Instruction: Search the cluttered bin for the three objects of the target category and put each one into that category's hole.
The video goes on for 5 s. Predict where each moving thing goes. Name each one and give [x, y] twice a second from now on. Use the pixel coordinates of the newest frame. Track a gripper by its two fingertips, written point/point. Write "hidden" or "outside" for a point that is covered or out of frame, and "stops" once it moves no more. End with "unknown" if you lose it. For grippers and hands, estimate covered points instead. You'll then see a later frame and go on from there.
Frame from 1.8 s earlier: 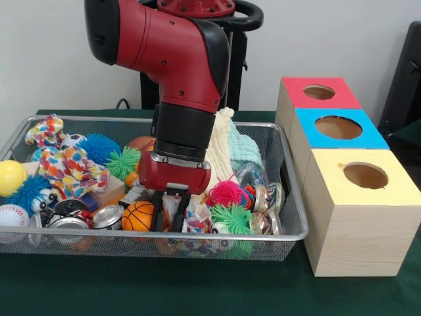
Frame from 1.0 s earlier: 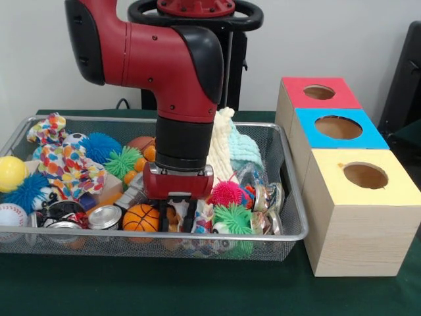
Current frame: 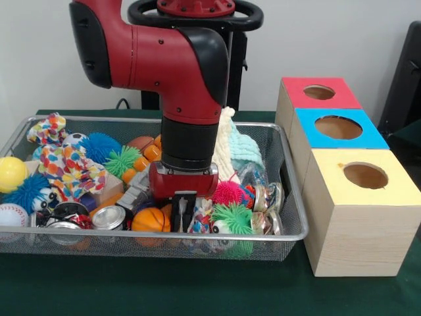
small brown plush animal: [172, 221] [169, 216] [165, 205] [164, 168] [160, 120] [179, 80] [203, 30] [198, 36] [176, 84] [172, 112] [171, 139]
colorful polka-dot cloth: [199, 226] [199, 222] [195, 211] [191, 184] [183, 153] [200, 118] [222, 70] [226, 77] [199, 123] [198, 141] [202, 145]
cream knitted cloth: [216, 154] [217, 154] [216, 152] [215, 147] [216, 148] [216, 148] [212, 146] [209, 150] [207, 158] stops
orange toy building block: [145, 163] [145, 161] [143, 161] [141, 158] [141, 152] [146, 153] stops
silver toy robot: [137, 188] [138, 188] [139, 187] [142, 186] [147, 192] [151, 193] stops
small orange basketball: [151, 226] [153, 229] [155, 230] [158, 232] [163, 231] [174, 232] stops
gripper: [179, 233]/[179, 233] [180, 226]/[180, 226] [175, 213]/[175, 213] [168, 153]/[168, 153] [164, 108]/[164, 108] [184, 64]/[184, 64] [208, 12]/[208, 12] [199, 28]/[199, 28] [180, 68]/[180, 68] [178, 93]/[178, 93] [200, 100]/[178, 102]

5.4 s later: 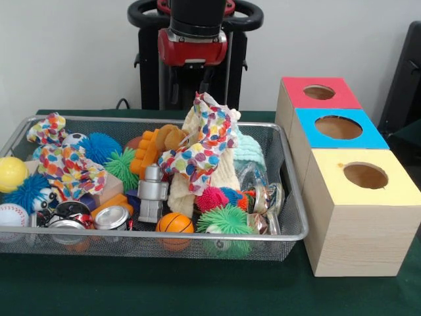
colorful polka-dot cloth: [202, 145] [200, 144] [203, 146] [209, 154] [210, 155] [210, 155] [210, 155] [210, 156] stops
gripper: [197, 100]/[175, 102] [166, 96]/[142, 97] [152, 69]/[126, 71] [169, 39]/[143, 41] [202, 90]/[181, 93] [194, 101]/[174, 105] [183, 108]/[165, 112] [197, 122]/[179, 127] [190, 133]/[172, 137] [170, 132]/[151, 136] [165, 134]/[146, 137]

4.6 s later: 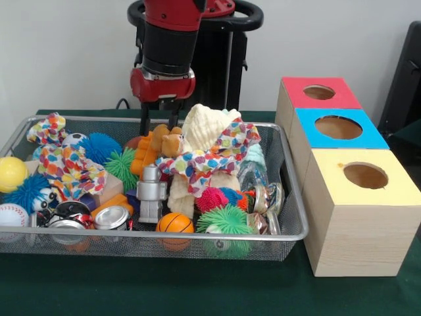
small brown plush animal: [168, 142] [168, 141] [172, 141] [168, 143] [156, 134] [157, 106] [185, 53] [243, 28] [288, 31] [302, 50] [301, 70]
gripper: [168, 132]/[148, 135] [166, 135]/[147, 138] [177, 141]/[159, 144] [166, 142]/[152, 144] [147, 143]/[147, 143] [149, 113]/[149, 113] [179, 44]/[179, 44] [236, 24]/[236, 24] [285, 30]/[285, 30] [297, 48]/[297, 48] [295, 70]/[295, 70]

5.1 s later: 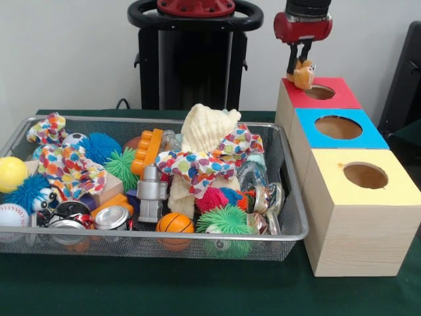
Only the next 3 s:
small brown plush animal: [301, 74] [300, 78] [307, 80] [322, 87] [320, 90] [318, 93] hidden
gripper: [290, 78]/[290, 78] [295, 77]/[294, 77] [305, 80]/[305, 80] [314, 88]/[313, 88] [307, 97]/[307, 97] [304, 115]/[304, 115] [306, 110]/[306, 110]

